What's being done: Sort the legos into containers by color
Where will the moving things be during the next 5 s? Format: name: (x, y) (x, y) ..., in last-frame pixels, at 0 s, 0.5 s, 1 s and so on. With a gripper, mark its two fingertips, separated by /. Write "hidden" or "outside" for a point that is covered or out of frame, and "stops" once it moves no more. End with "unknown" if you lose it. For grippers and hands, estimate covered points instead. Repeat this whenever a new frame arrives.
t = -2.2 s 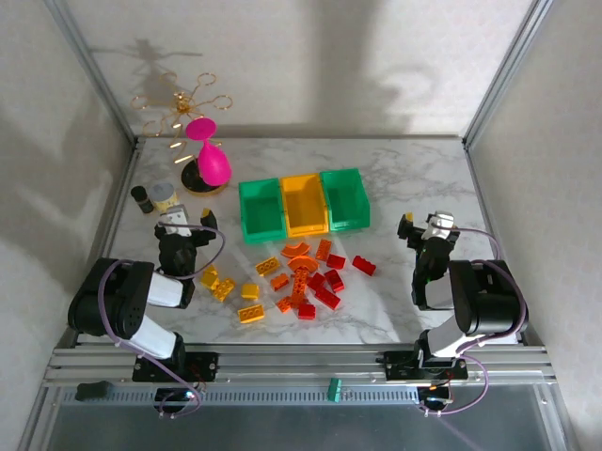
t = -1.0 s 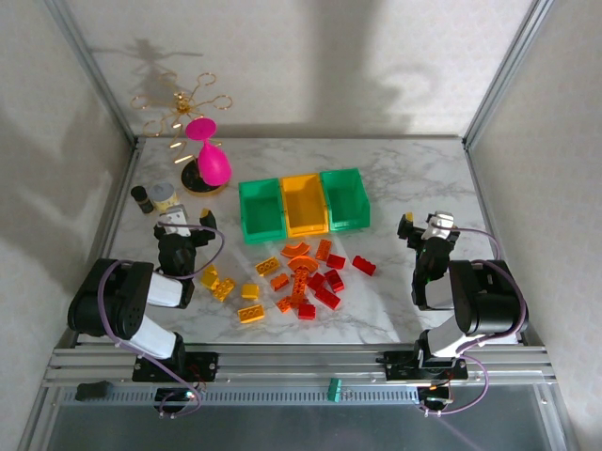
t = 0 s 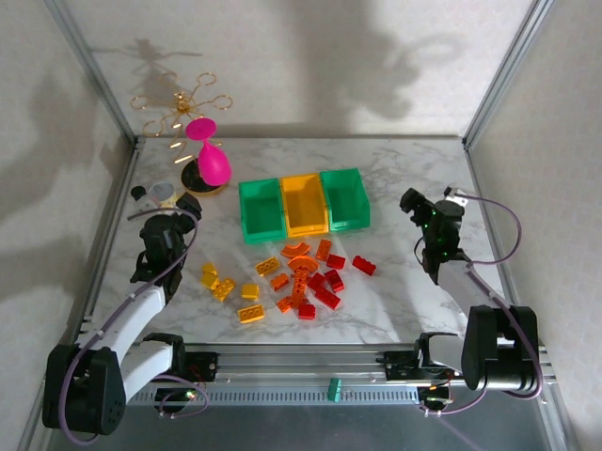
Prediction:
long yellow lego brick: (267, 266) (267, 266) (267, 266) hidden hidden hidden hidden hidden hidden hidden (257, 209)
robot's left gripper: (158, 216)/(183, 196) (196, 232)/(224, 217) (235, 264)/(267, 258) (247, 267)/(278, 264) (254, 265)/(282, 263) (255, 265)/(278, 264) (254, 258)/(276, 257) (246, 207)/(268, 204) (249, 194)/(273, 191) (242, 192)/(270, 188) (212, 233)/(240, 225)
robot's right gripper: (413, 192)/(438, 209) (361, 209)/(389, 218) (327, 236)/(355, 237) (327, 236)/(355, 239) (330, 237)/(358, 241) (331, 236)/(359, 241) (328, 236)/(355, 240) (323, 227)/(350, 231) (324, 225)/(351, 230) (318, 223)/(345, 225) (287, 258)/(314, 250)

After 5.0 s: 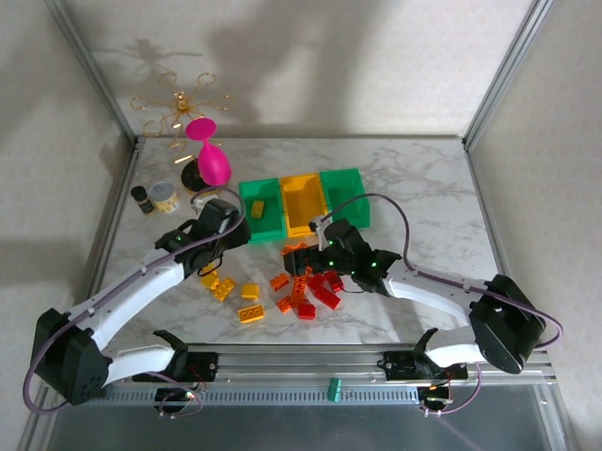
small yellow lego brick: (209, 270) hidden hidden hidden hidden hidden hidden hidden (271, 221) stops
robot's left gripper: (211, 235)/(240, 226) (200, 264)/(228, 253) (201, 267)/(224, 258) (207, 263)/(221, 258) (209, 263)/(219, 259) (218, 239)/(227, 236) (250, 203)/(259, 200) (257, 203)/(271, 199) (250, 202)/(267, 197) (220, 230)/(240, 223) (197, 276)/(220, 264)
robot's right gripper: (286, 258)/(313, 250) (276, 271)/(302, 262) (276, 268)/(302, 260) (276, 267)/(302, 260) (275, 266)/(301, 259) (284, 249)/(311, 245) (302, 226)/(330, 227) (304, 227)/(332, 228) (301, 231)/(328, 229) (278, 256)/(305, 247) (266, 272)/(291, 260)

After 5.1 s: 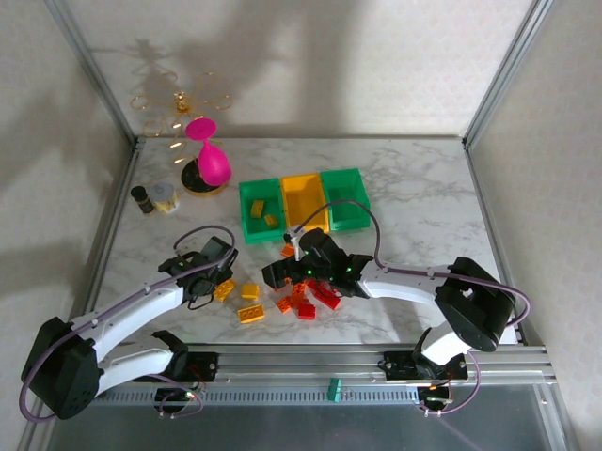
robot's left gripper: (195, 280)/(218, 267) (202, 284)/(221, 272) (208, 281)/(220, 274) (210, 272)/(219, 268) (233, 223)/(242, 220) (261, 201)/(270, 199) (266, 197)/(279, 194) (266, 192)/(280, 189) (247, 218)/(264, 214) (223, 267)/(243, 262) (213, 289)/(233, 283)
robot's right gripper: (265, 272)/(290, 260) (265, 272)/(291, 261) (266, 272)/(292, 261) (269, 267)/(296, 258) (288, 237)/(316, 235) (299, 229)/(327, 230) (305, 228)/(333, 230) (304, 228)/(332, 227) (294, 247)/(321, 240) (280, 274)/(306, 265) (280, 274)/(306, 266)

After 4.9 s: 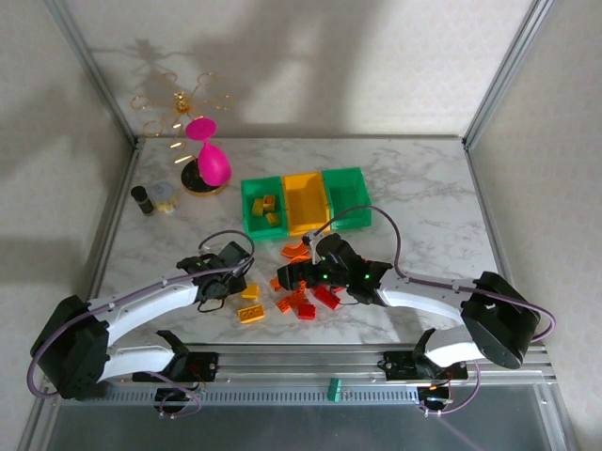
long yellow lego brick: hidden hidden hidden (225, 275) (225, 275) (225, 275) hidden hidden hidden hidden (273, 212)
robot's left gripper: (215, 285)/(235, 279) (212, 291)/(232, 285) (210, 286)/(231, 279) (214, 268)/(237, 260) (215, 269)/(241, 263) (221, 272)/(243, 269) (226, 271)/(238, 269) (230, 256)/(239, 254) (253, 207)/(261, 205) (262, 203)/(277, 201) (254, 204)/(273, 201)
robot's right gripper: (280, 274)/(306, 266) (280, 273)/(306, 266) (277, 270)/(303, 263) (276, 268)/(303, 262) (276, 268)/(303, 262) (277, 268)/(304, 262) (276, 267)/(304, 261) (282, 251)/(310, 248) (297, 239)/(325, 241) (303, 233)/(331, 237) (299, 236)/(326, 235)

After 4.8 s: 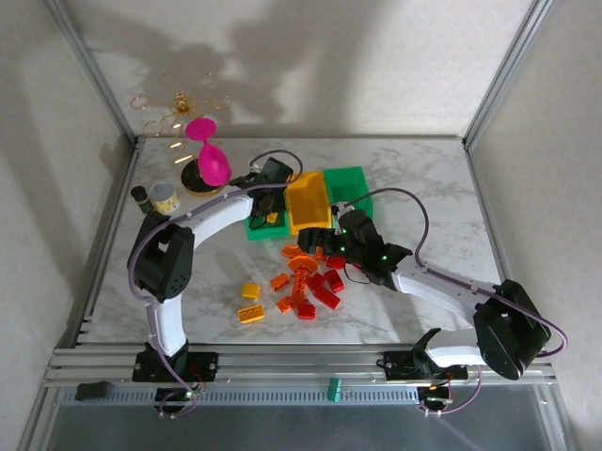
square yellow lego brick: (251, 290) (251, 290) (251, 290) hidden hidden hidden hidden hidden hidden (267, 195) (267, 195)
robot's left gripper: (258, 203)/(276, 201) (245, 228)/(266, 226) (240, 273)/(265, 272) (239, 289)/(259, 289) (243, 279)/(257, 279) (256, 206)/(270, 203) (259, 196)/(272, 193) (255, 192)/(275, 188) (241, 210)/(264, 206) (240, 281)/(269, 278) (235, 309)/(266, 304)
robot's right gripper: (302, 235)/(329, 236) (288, 248)/(316, 243) (291, 269)/(318, 265) (291, 267)/(318, 264) (292, 265)/(319, 262) (306, 241)/(333, 243) (308, 235)/(335, 237) (306, 233)/(333, 235) (296, 245)/(322, 242) (296, 272)/(322, 266) (300, 275)/(326, 270)

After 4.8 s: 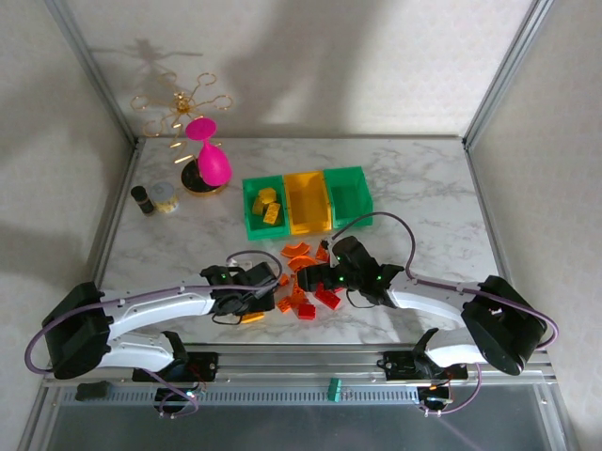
long yellow lego brick: (250, 314) hidden hidden hidden hidden (262, 221) stops
robot's left gripper: (233, 303)/(265, 298) (240, 314)/(266, 311) (243, 296)/(265, 292) (248, 210)/(269, 205) (251, 204)/(271, 200) (251, 201)/(275, 197) (244, 199)/(270, 193) (231, 231)/(259, 222) (217, 254)/(245, 241) (210, 267)/(238, 251) (209, 268)/(238, 251)
robot's right gripper: (300, 277)/(326, 272) (301, 273)/(327, 268) (300, 268)/(327, 264) (314, 235)/(342, 237) (315, 232)/(343, 235) (313, 229)/(341, 231) (307, 236)/(337, 233) (291, 244)/(320, 238) (285, 249)/(299, 241) (280, 258)/(290, 249) (282, 254)/(286, 250)

